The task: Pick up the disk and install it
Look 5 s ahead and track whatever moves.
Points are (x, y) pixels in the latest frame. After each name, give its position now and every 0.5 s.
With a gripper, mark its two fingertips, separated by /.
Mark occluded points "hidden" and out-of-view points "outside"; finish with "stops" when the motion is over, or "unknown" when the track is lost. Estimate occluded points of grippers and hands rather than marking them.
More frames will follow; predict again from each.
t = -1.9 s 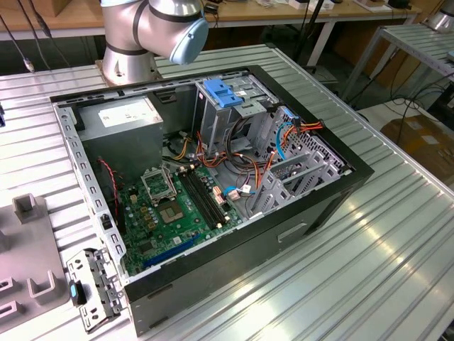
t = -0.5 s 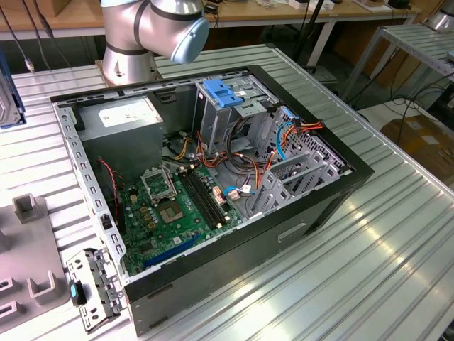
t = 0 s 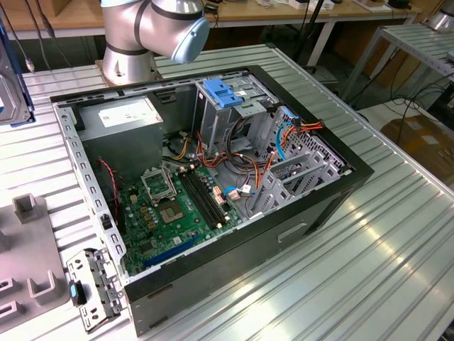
hard disk in blue caddy: (10, 84) (12, 76) (15, 70) (17, 65) (21, 62) (24, 60) (29, 59) (34, 58) (40, 57) (47, 57) (56, 56)
gripper: outside outside outside outside outside outside outside outside outside outside/(2, 41) (10, 26)/(14, 40)

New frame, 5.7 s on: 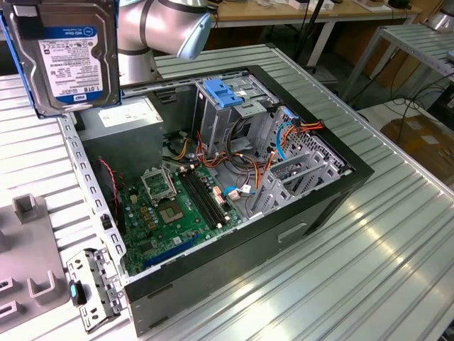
hard disk in blue caddy: (69, 55) (81, 54) (91, 53) (99, 53) (104, 52) (104, 52) (104, 52) (106, 52) (117, 51) (128, 50) (131, 52)
gripper: (29, 25)/(33, 39) (43, 24)/(47, 37) (57, 23)/(62, 36) (67, 23)/(72, 36) (71, 23)/(77, 35) (71, 23)/(77, 35) (71, 23)/(77, 35) (72, 23)/(77, 35) (80, 22)/(86, 35) (101, 22)/(107, 34) (103, 24)/(110, 36)

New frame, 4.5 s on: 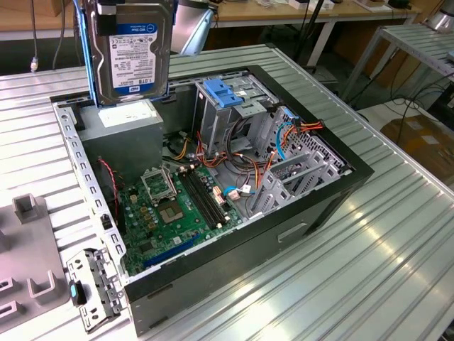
hard disk in blue caddy: (128, 50) (131, 52) (137, 55) (143, 57) (148, 58) (149, 58) (149, 58) (150, 58) (150, 59) (151, 61) (152, 63)
gripper: (101, 22)/(107, 34) (103, 24)/(110, 36) (109, 29)/(116, 41) (117, 31)/(124, 43) (120, 32)/(127, 44) (122, 32)/(129, 44) (122, 32)/(129, 44) (122, 33)/(130, 45) (123, 34)/(130, 46) (123, 35)/(131, 47) (125, 37)/(133, 49)

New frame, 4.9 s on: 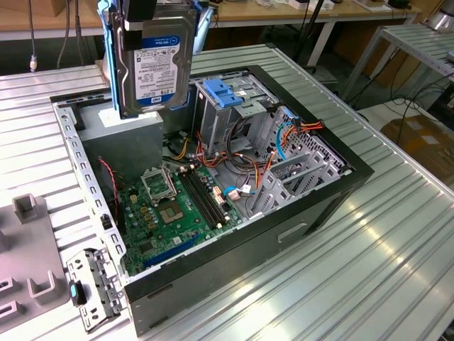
hard disk in blue caddy: (152, 62) (155, 65) (157, 68) (157, 68) (158, 69) (160, 71) (163, 76) (171, 85) (181, 88) (193, 87) (206, 86)
gripper: (125, 36)/(132, 48) (128, 40)/(136, 53) (129, 42)/(137, 55) (130, 43)/(138, 55) (130, 43)/(138, 55) (131, 44)/(139, 57) (135, 50)/(143, 63) (142, 59)/(151, 74) (153, 64)/(162, 79) (171, 63)/(181, 77) (180, 63)/(191, 77)

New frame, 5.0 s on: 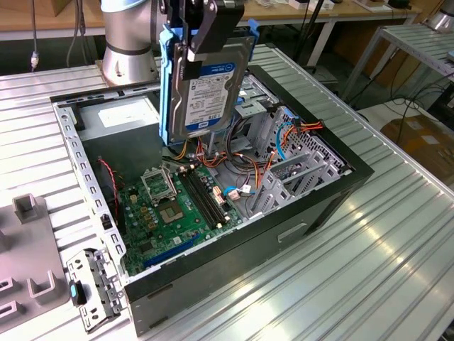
hard disk in blue caddy: (206, 86) (214, 85) (220, 84) (220, 84) (220, 84) (222, 86) (226, 91) (233, 99) (242, 101) (250, 101) (258, 100)
gripper: (180, 63)/(191, 77) (191, 62)/(201, 75) (195, 61)/(206, 74) (196, 61)/(206, 74) (196, 61)/(206, 74) (197, 63)/(208, 76) (201, 67)/(212, 80) (208, 75)/(220, 90) (216, 80)/(228, 94) (231, 79)/(244, 93) (246, 76)/(259, 90)

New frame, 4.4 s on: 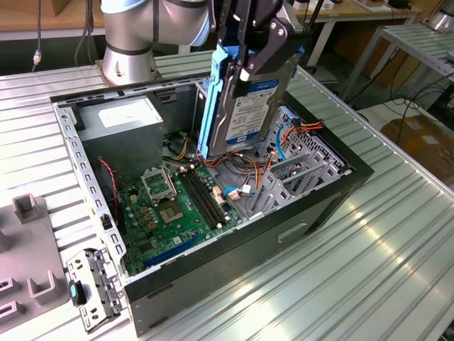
hard disk in blue caddy: (249, 102) (257, 100) (264, 98) (272, 97) (274, 97) (278, 99) (288, 103) (296, 107) (303, 111) (310, 112) (316, 111)
gripper: (228, 79)/(240, 93) (243, 77)/(256, 91) (254, 75)/(266, 89) (254, 75)/(267, 89) (254, 75)/(267, 88) (261, 79)/(274, 92) (271, 83)/(284, 96) (278, 90)/(292, 104) (288, 93)/(301, 107) (297, 92)/(311, 106) (302, 92)/(316, 105)

